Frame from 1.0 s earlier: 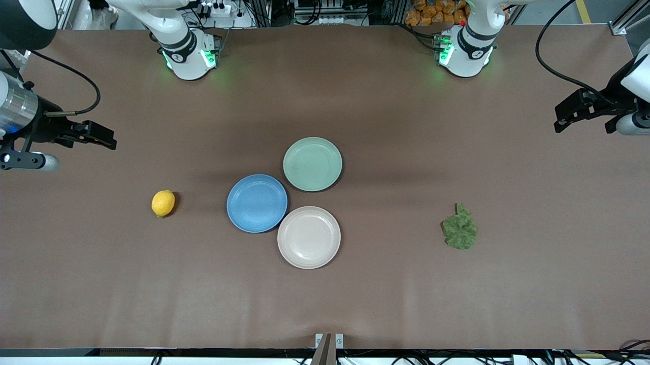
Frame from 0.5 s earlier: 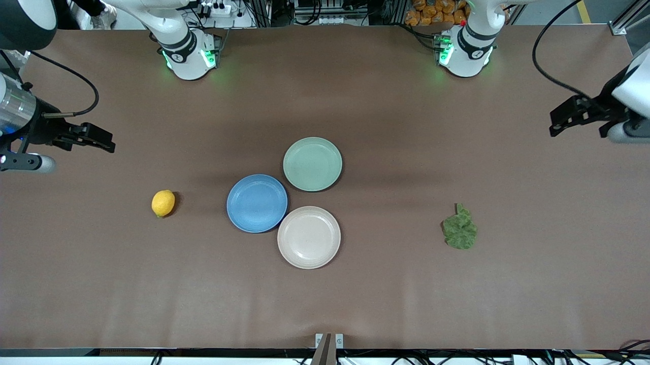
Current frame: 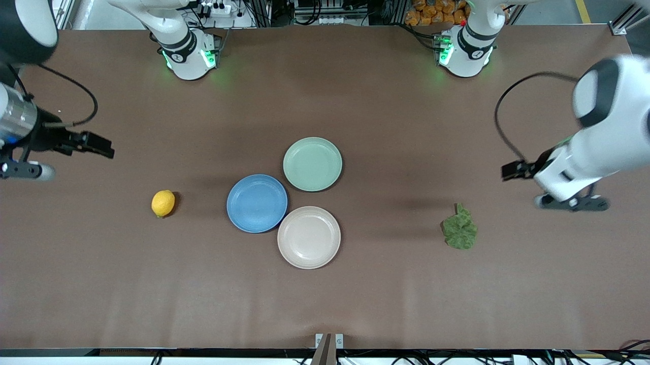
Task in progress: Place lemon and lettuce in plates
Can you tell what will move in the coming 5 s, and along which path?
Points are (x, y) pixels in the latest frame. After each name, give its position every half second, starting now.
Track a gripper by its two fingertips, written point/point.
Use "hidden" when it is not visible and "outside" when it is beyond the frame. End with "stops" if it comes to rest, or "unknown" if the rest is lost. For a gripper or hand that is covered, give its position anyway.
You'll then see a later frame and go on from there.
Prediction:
yellow lemon: (164, 203) (164, 203) (164, 203) (164, 203) (170, 204) (183, 207) (230, 205) (251, 200) stops
green lettuce leaf: (460, 229) (460, 229) (460, 230) (459, 232) (451, 232) (435, 231) (392, 224) (337, 226) (324, 229) (321, 233) (320, 234)
robot's left gripper: (503, 180)/(539, 182) (466, 201)/(495, 203) (454, 215)/(481, 217) (455, 221)/(472, 223) (465, 230)/(466, 230) (443, 223)/(444, 223) (388, 209)/(389, 210) (331, 215)/(332, 215) (315, 221)/(319, 220) (313, 223)/(338, 218) (389, 205)/(425, 200)
robot's right gripper: (75, 154)/(112, 156) (100, 186)/(132, 190) (140, 198)/(167, 201) (148, 202)/(173, 205) (156, 201)/(173, 204) (163, 205)/(181, 208) (229, 201)/(247, 205) (241, 200)/(259, 206) (235, 205)/(259, 213) (176, 198)/(204, 203) (72, 165)/(109, 167)

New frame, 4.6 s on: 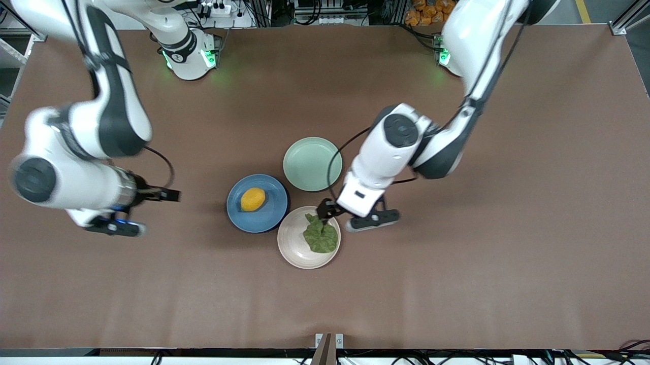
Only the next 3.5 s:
robot's left gripper: (325, 222)/(354, 216) (421, 192)/(458, 189) (522, 143)/(565, 138) (545, 134)/(587, 125) (539, 125)/(582, 118) (540, 127)/(583, 120) (539, 134)/(582, 127) (538, 142)/(579, 135)
robot's right gripper: (146, 192)/(177, 196) (54, 152)/(91, 155) (65, 138)/(104, 138) (80, 138)/(119, 136) stops

